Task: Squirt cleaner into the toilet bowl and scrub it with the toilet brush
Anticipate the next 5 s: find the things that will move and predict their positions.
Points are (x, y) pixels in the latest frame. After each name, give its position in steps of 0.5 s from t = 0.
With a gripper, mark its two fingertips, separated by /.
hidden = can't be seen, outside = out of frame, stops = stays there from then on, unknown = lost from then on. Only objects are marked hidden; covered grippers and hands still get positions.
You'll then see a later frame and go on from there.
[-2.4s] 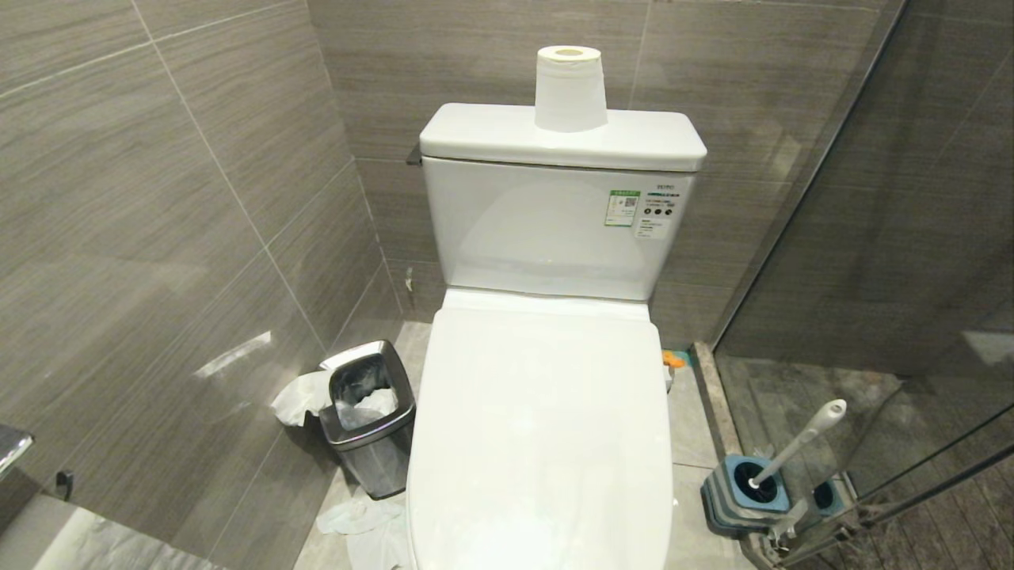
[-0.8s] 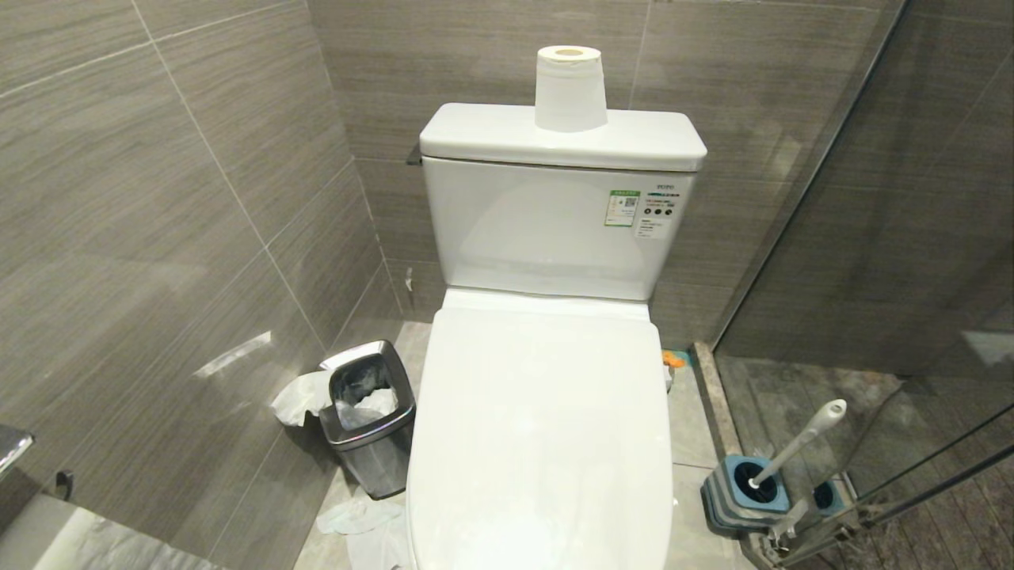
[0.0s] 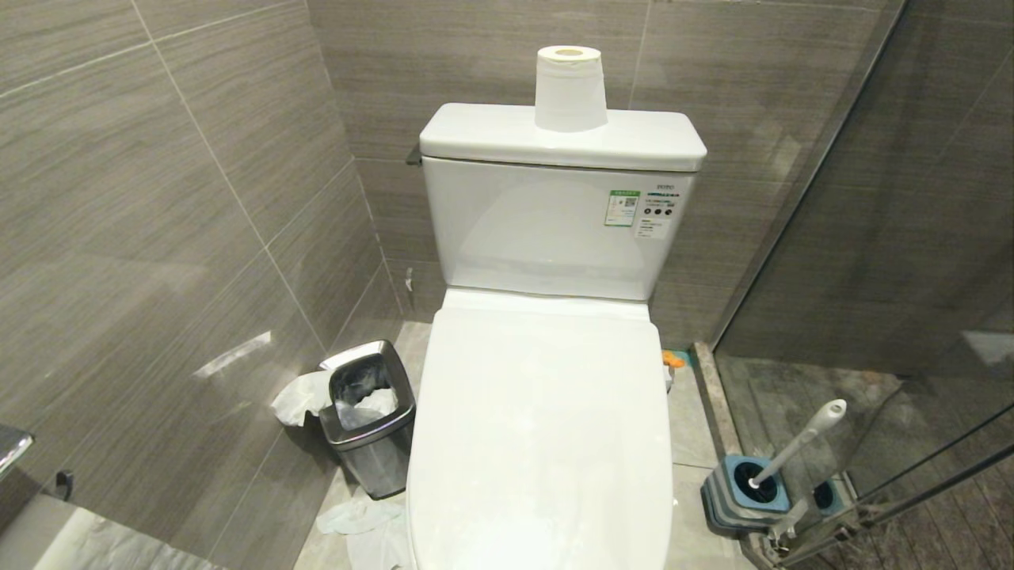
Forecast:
robot's left gripper: outside outside outside outside (37, 284)/(40, 285) (171, 260)/(173, 262) (264, 277)/(266, 278) (293, 317)/(295, 318) (306, 375)/(307, 376) (343, 423)/(344, 424) (359, 462)/(360, 462)

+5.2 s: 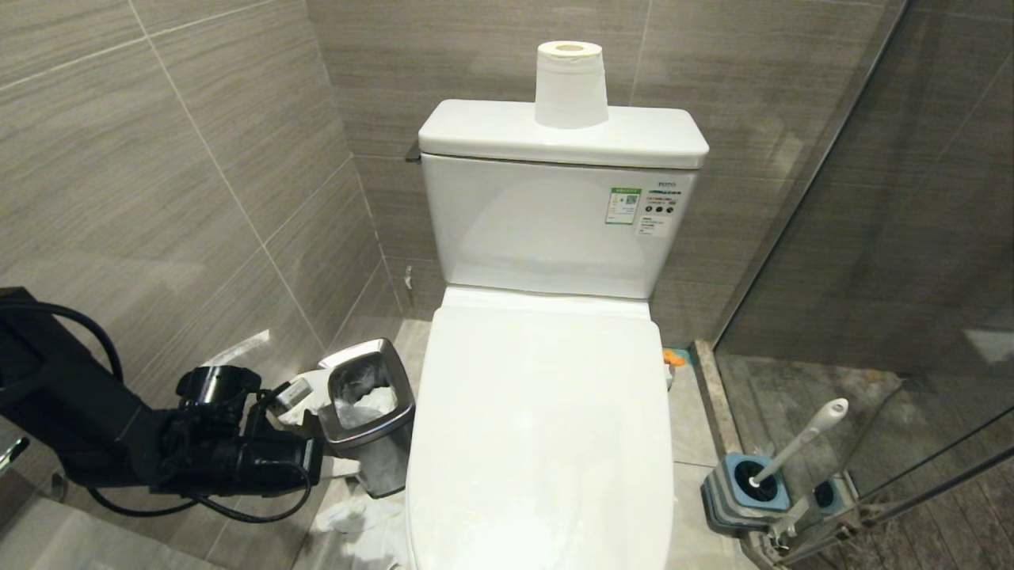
robot's left gripper: (354, 469)/(355, 468) (365, 452)/(365, 452) (359, 503)/(359, 502) (366, 512)/(367, 512) (363, 513)/(366, 509) (357, 509)/(362, 501) (362, 510)/(377, 505) (380, 534)/(396, 533) (386, 524)/(402, 526) (376, 512)/(390, 514) (376, 507)/(389, 518)

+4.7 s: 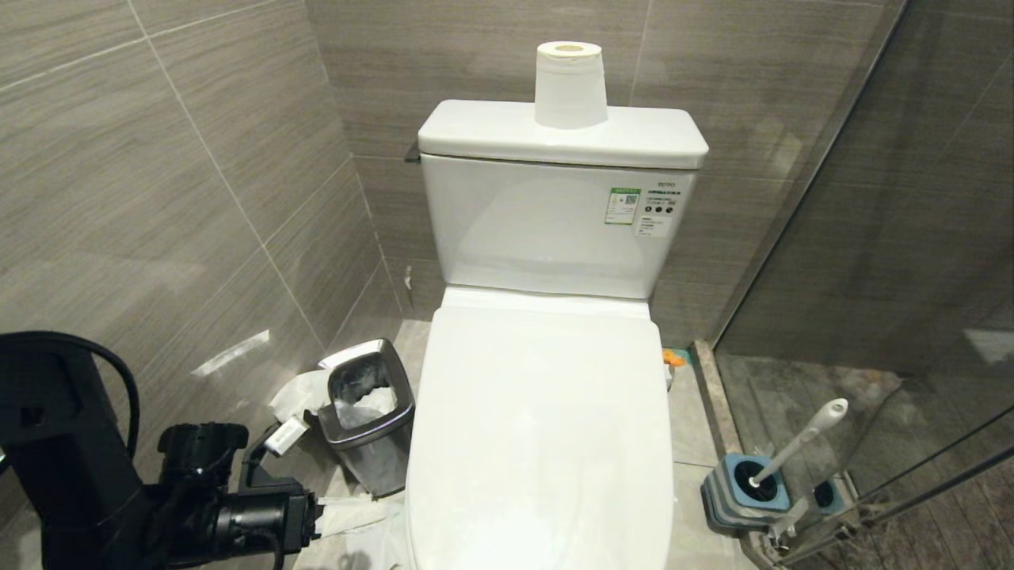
robot's left gripper: (374, 504)/(387, 511) (375, 509)/(388, 518) (376, 505)/(388, 514) (375, 494)/(387, 501) (367, 485)/(366, 487) (376, 491)/(382, 498) (385, 507)/(399, 519) (384, 509)/(397, 523) (384, 519)/(397, 537) (392, 542)/(404, 568) (401, 534)/(412, 568)

